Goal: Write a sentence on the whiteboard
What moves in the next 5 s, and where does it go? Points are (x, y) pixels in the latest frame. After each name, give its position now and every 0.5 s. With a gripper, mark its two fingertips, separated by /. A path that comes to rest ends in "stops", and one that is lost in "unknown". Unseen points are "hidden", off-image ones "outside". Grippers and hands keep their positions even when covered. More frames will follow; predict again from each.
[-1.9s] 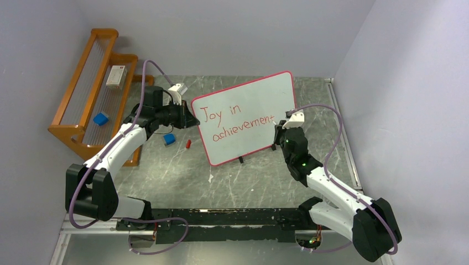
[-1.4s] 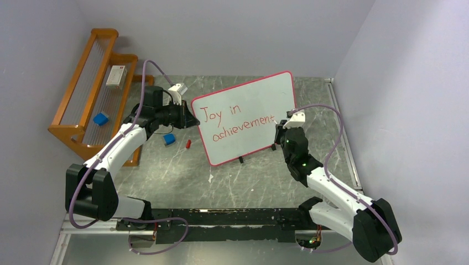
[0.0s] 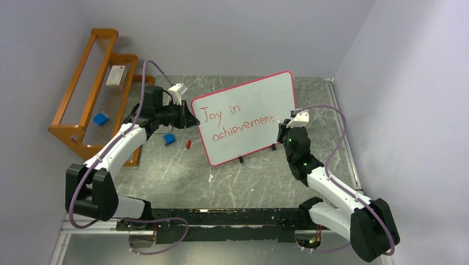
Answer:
white marker pen: (283, 130) (285, 130) (290, 128) (295, 127) (303, 128) (304, 128) (304, 128) (303, 128) (298, 128) (281, 128) (263, 125)
red marker cap: (188, 144) (188, 144) (188, 144) (188, 144) (188, 144) (188, 144) (188, 144) hidden hidden hidden (184, 117)
robot's left gripper: (198, 122)/(198, 122) (198, 122)/(198, 122) (192, 118)/(197, 119) (169, 118)/(180, 119) (173, 146)/(180, 145) (183, 145)/(190, 145) (187, 145)/(192, 145) (186, 146)/(188, 146) (182, 147)/(183, 147) (177, 133)/(179, 133) (183, 119)/(184, 120)
robot's right gripper: (282, 124)/(283, 124) (284, 124)/(285, 124) (289, 122)/(290, 122) (293, 122)/(294, 122) (301, 122)/(303, 122) (302, 122)/(303, 122) (302, 122)/(303, 122) (302, 123)/(303, 123) (296, 123)/(298, 123) (277, 124)/(278, 124) (261, 123)/(262, 122)

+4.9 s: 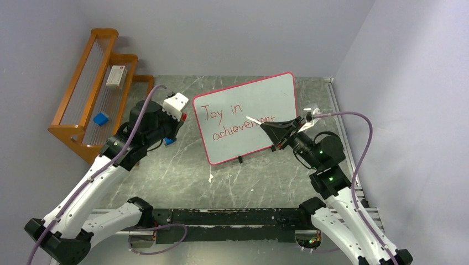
white marker pen: (264, 125) (257, 125) (253, 125) (249, 126) (246, 128) (244, 128) (244, 128) (245, 128) (247, 128) (255, 128) (253, 127)
red marker cap: (184, 117) hidden hidden (218, 122) (219, 122) (220, 123) (223, 124) (226, 124) (230, 123) (241, 119) (241, 116)
robot's left gripper: (182, 120)/(183, 121) (193, 115)/(194, 116) (207, 116)/(207, 118) (215, 120)/(215, 122) (215, 120)/(216, 121) (217, 121)/(217, 123) (219, 122)/(219, 123) (223, 123)/(223, 125) (224, 114)/(225, 128) (221, 107)/(237, 121) (225, 108)/(239, 106)
robot's right gripper: (263, 123)/(264, 122) (256, 122)/(257, 121) (250, 122)/(251, 121) (249, 123)/(249, 122) (246, 126)/(247, 125) (245, 126)/(246, 125) (244, 125)/(244, 124) (243, 125)/(243, 124) (246, 127)/(246, 126) (253, 124)/(254, 123) (254, 124)/(254, 122)

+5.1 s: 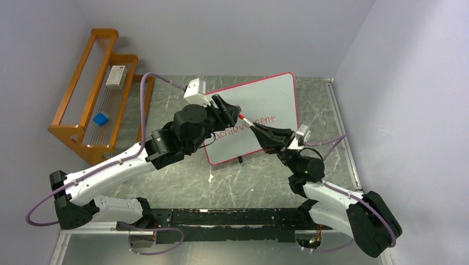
white marker pen: (253, 127) (248, 129) (246, 128) (245, 126) (245, 124) (247, 127) (246, 148) (246, 168) (251, 176) (254, 181) (254, 181)
red marker cap: (240, 116) (235, 118) (233, 118) (232, 116) (231, 114) (234, 117) (232, 142) (233, 165) (239, 169) (243, 172) (243, 172)
robot's left gripper: (226, 110)/(239, 107) (228, 112)/(235, 108) (233, 111)/(233, 110) (233, 111)/(234, 110) (232, 107)/(232, 106) (219, 111)/(226, 104) (185, 101)/(204, 96) (159, 106)/(181, 102) (146, 118)/(170, 117) (137, 126)/(161, 125) (104, 127)/(131, 123)
robot's right gripper: (253, 124)/(254, 123) (247, 126)/(248, 125) (245, 126)/(246, 125) (244, 124)/(245, 123) (243, 120)/(244, 119) (249, 124)/(250, 122) (246, 145)/(246, 144) (248, 175)/(248, 174) (251, 177)/(254, 177) (260, 156)/(277, 161) (296, 129)/(318, 135)

